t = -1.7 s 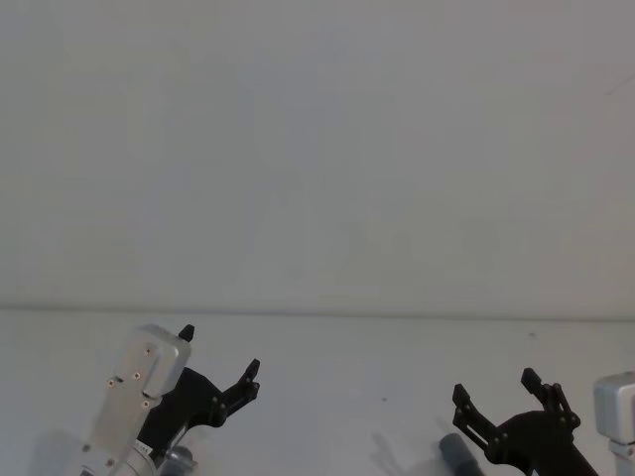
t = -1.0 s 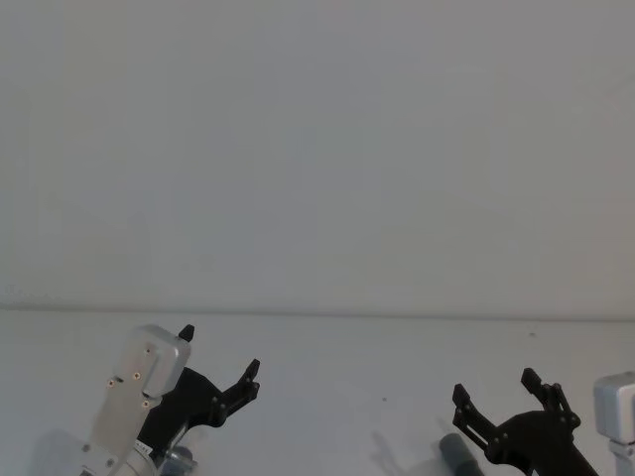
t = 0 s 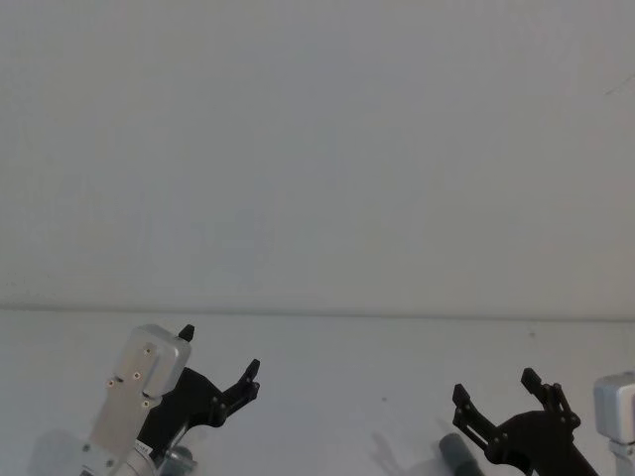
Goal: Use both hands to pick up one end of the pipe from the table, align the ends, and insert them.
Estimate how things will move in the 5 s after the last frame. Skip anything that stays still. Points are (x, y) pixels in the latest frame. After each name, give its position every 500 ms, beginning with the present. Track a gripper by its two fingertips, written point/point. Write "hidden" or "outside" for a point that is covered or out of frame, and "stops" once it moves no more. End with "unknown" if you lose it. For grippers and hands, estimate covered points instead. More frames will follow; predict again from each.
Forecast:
robot's left gripper: (194, 329)/(256, 365) (194, 329)/(256, 365) (194, 330)/(256, 365) (194, 330)/(256, 365) (193, 332)/(255, 367) (178, 357)/(241, 390) (159, 401)/(226, 429) (145, 423)/(214, 447) (133, 446)/(205, 462) (127, 465)/outside (138, 473)/outside

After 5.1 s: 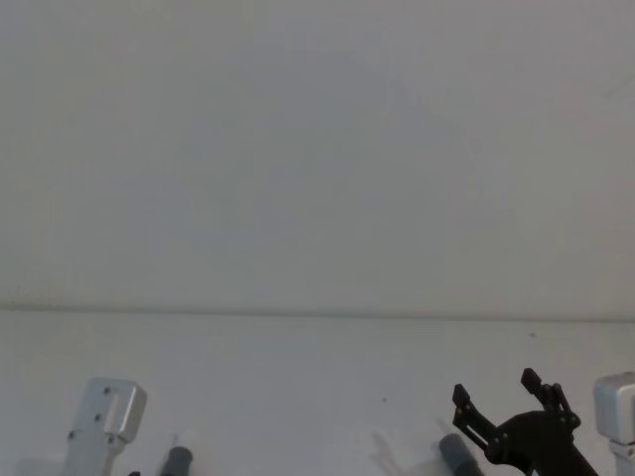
robot's left gripper: (140, 474)/outside outside outside outside outside (141, 470)/outside (147, 469)/outside (144, 469)/outside (151, 469)/(203, 474) (165, 471)/(188, 474) (165, 471)/(188, 474)

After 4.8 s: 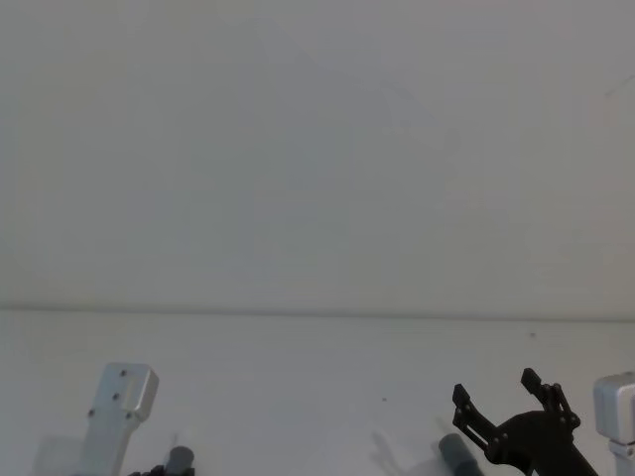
robot's right gripper: (455, 389)/(522, 371) (455, 389)/(522, 371) (458, 394)/(525, 373) (468, 413)/(533, 387) (462, 432)/(527, 406) (463, 448)/(528, 425) (463, 461)/(528, 439) (453, 468)/(516, 448) (445, 474)/(508, 457) outside/(501, 461) outside/(498, 469)

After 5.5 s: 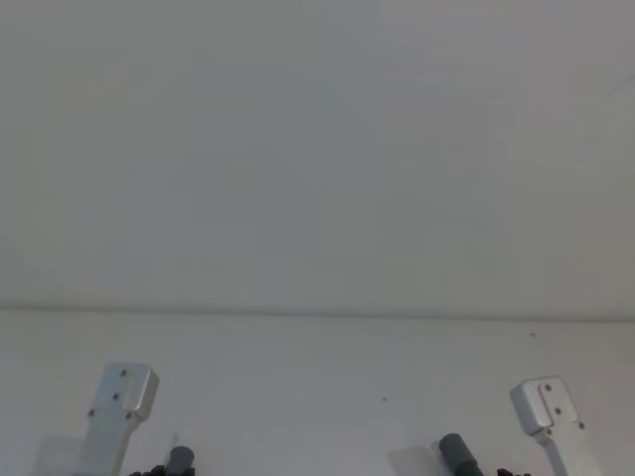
gray pipe with white tip: (180, 461) (180, 461) (180, 461) (181, 459) (186, 451) (192, 442) (200, 430) (216, 407) (221, 410) (237, 424) (258, 446)
gray pipe with socket: (461, 459) (456, 460) (451, 461) (447, 461) (444, 455) (440, 449) (435, 443) (421, 444) (396, 465) hidden hidden
robot's left gripper: (165, 471)/(188, 474) (165, 471)/(188, 474) (165, 471)/(188, 474) (165, 471)/(188, 474) (165, 471)/(188, 474) (171, 468)/(194, 471) (188, 431)/(211, 437) (203, 407)/(224, 418) (207, 408)/(226, 423) (226, 419)/(241, 439) (245, 444)/(257, 468)
robot's right gripper: outside/(496, 472) outside/(493, 474) outside outside outside outside (447, 459)/(454, 456) (437, 465)/(443, 459) outside outside outside

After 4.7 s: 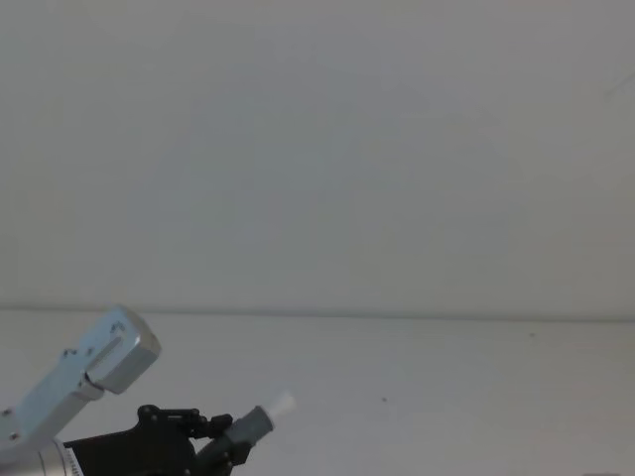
gray pipe with white tip: (246, 430) (266, 456) (296, 471) hidden hidden hidden hidden hidden hidden hidden hidden
robot's left gripper: (234, 428)/(248, 449) (250, 455)/outside outside outside outside outside outside outside outside outside outside

